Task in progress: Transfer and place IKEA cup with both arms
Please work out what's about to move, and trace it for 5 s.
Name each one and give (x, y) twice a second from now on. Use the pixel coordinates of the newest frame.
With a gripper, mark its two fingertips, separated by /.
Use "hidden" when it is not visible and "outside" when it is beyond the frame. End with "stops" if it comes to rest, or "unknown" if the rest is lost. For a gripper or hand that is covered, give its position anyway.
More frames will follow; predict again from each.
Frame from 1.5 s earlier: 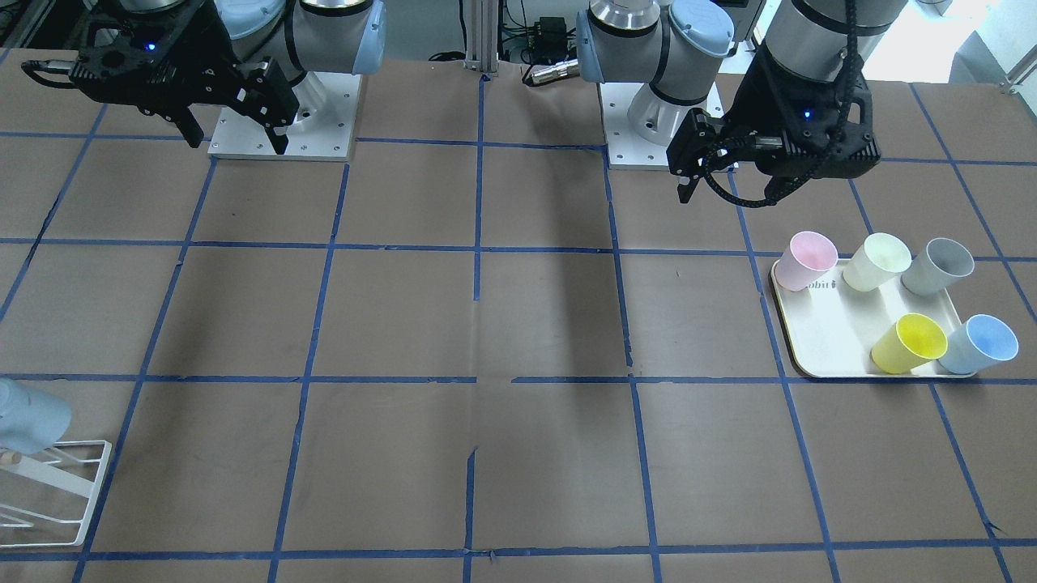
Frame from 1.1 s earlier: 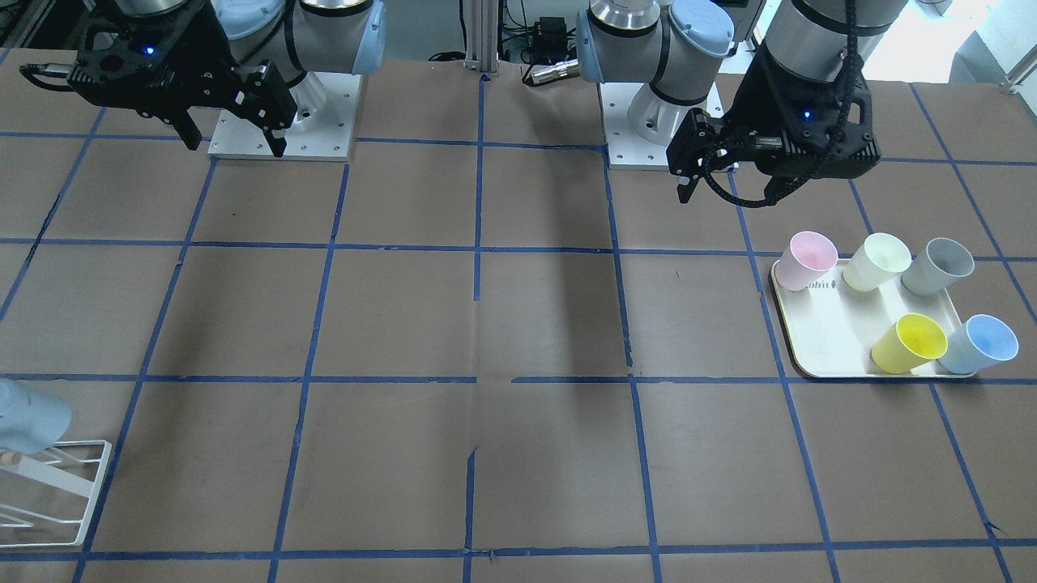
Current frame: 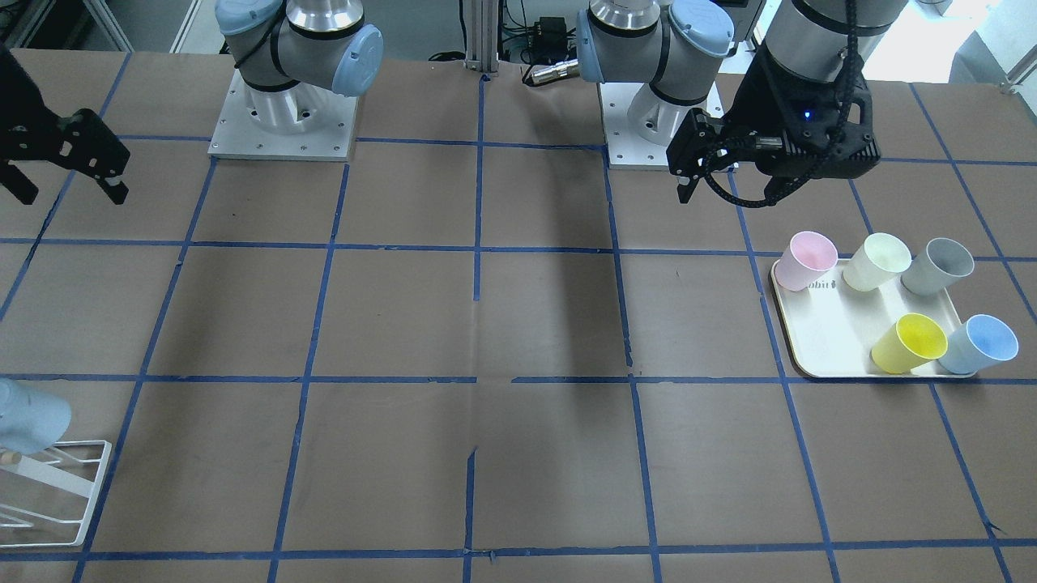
robot's right gripper: (124, 197)/(41, 196) (67, 238)/outside (36, 291)/outside (36, 329)/outside (39, 359)/outside (48, 371)/outside (52, 381)/outside (47, 393)/outside (45, 395)/outside (47, 397)/outside (42, 398)/outside

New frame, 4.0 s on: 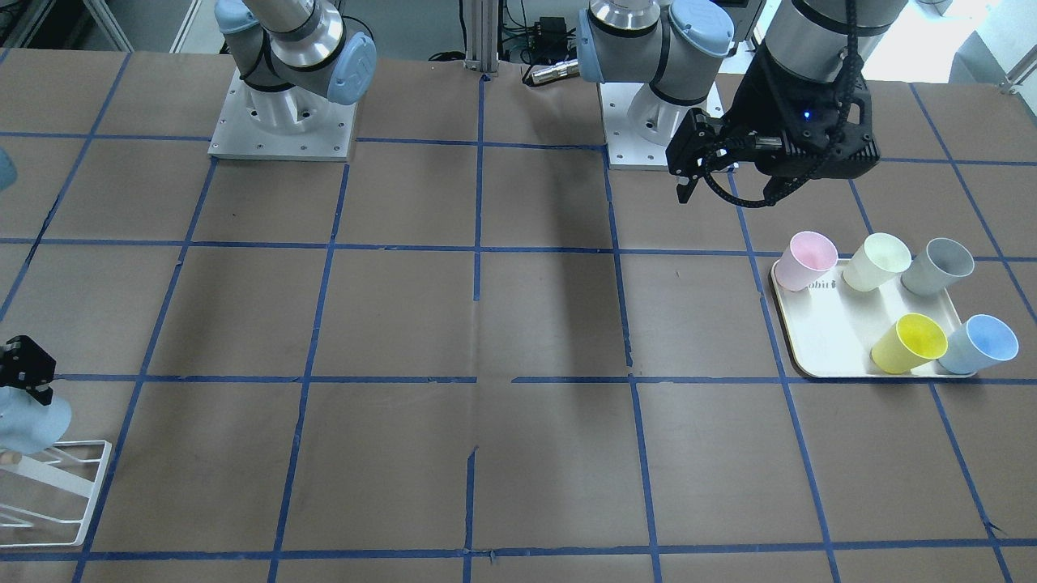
light blue cup: (26, 416) (27, 417) (28, 419) (22, 417) (9, 405) (10, 377) (41, 334) (169, 294) (330, 233) (420, 168) (445, 132)
robot's left gripper: (763, 200)/(685, 198) (763, 200)/(684, 198) (763, 200)/(685, 198) (764, 199)/(685, 197) (762, 199)/(684, 196) (763, 198)/(684, 196) (749, 196)/(672, 191) (708, 203)/(649, 183) (646, 205)/(619, 160) (594, 219)/(597, 164) (543, 215)/(558, 154)
robot's right gripper: (45, 396)/outside (47, 397)/outside (42, 397)/outside (34, 398)/outside (11, 382)/outside outside (20, 307)/outside (178, 281)/(115, 289) (351, 210)/(307, 229) (420, 131)/(399, 163) (429, 112)/(424, 143)

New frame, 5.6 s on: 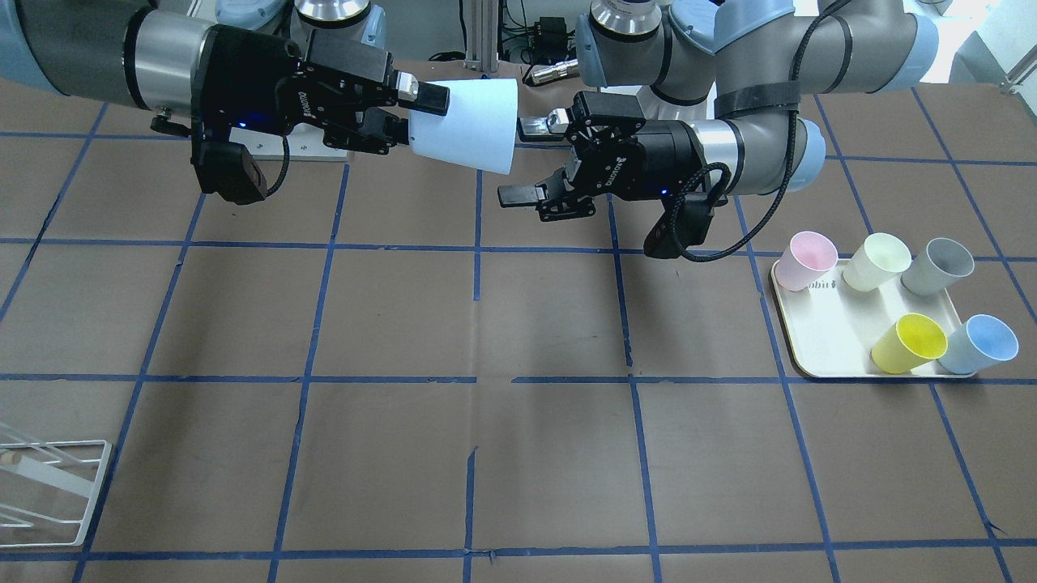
light blue cup: (465, 123) (468, 122) (470, 121) (473, 117) (475, 111) (478, 105) (515, 135) (600, 209) (742, 276) (819, 324) (850, 345)
robot's left gripper: (499, 194)/(517, 132) (481, 182)/(496, 127) (475, 159)/(482, 131) (476, 144)/(477, 136) (475, 140)/(477, 132) (476, 134)/(477, 132) (497, 150)/(498, 147) (618, 229)/(617, 227) (767, 284)/(765, 284) (861, 339)/(859, 339) (876, 355)/(874, 354)
robot's right gripper: (447, 106)/(441, 137) (455, 102)/(447, 133) (455, 103)/(447, 134) (455, 105)/(447, 136) (446, 102)/(439, 139) (426, 107)/(422, 143) (284, 159)/(310, 182) (273, 196)/(258, 196) (234, 169)/(187, 156) (242, 163)/(171, 143) (274, 172)/(199, 156)

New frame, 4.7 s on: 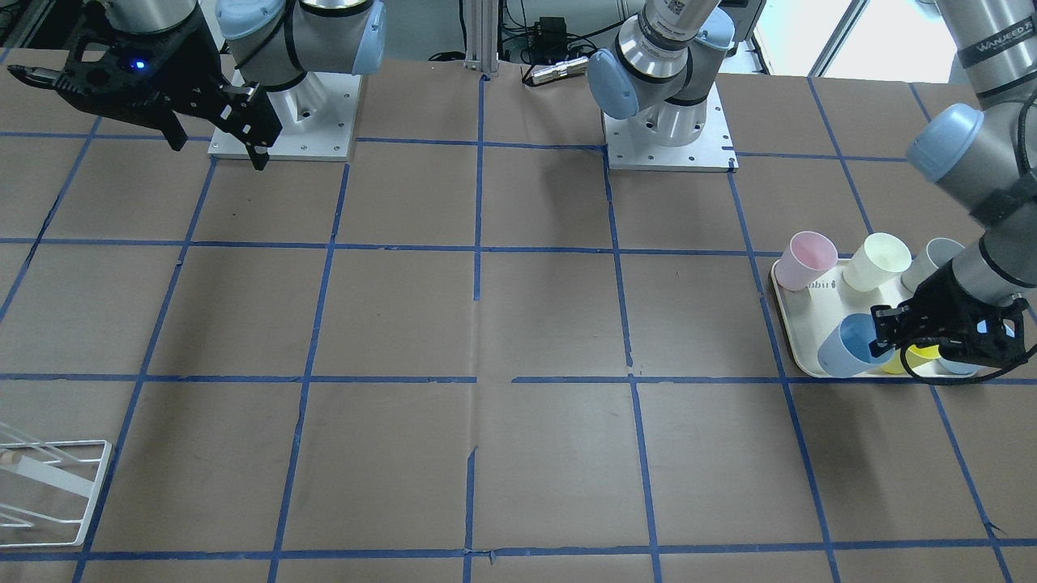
light blue cup: (852, 345) (848, 346) (844, 346) (840, 344) (836, 342) stops
robot's left gripper: (875, 351)/(872, 351) (874, 355)/(872, 354) (864, 353)/(862, 353) (859, 350)/(857, 350) (857, 349)/(855, 349) (852, 348)/(850, 347) (850, 349)/(847, 348) (880, 345)/(839, 337) (892, 324)/(836, 318) (804, 279)/(729, 278) (761, 213)/(678, 210)
robot's right gripper: (259, 165)/(185, 147) (278, 174)/(203, 160) (288, 168)/(213, 160) (288, 160)/(212, 154) (280, 162)/(203, 155) (274, 163)/(197, 155) (275, 163)/(198, 155) (275, 163)/(198, 156) (275, 162)/(198, 155) (276, 149)/(197, 143) (279, 139)/(200, 135)

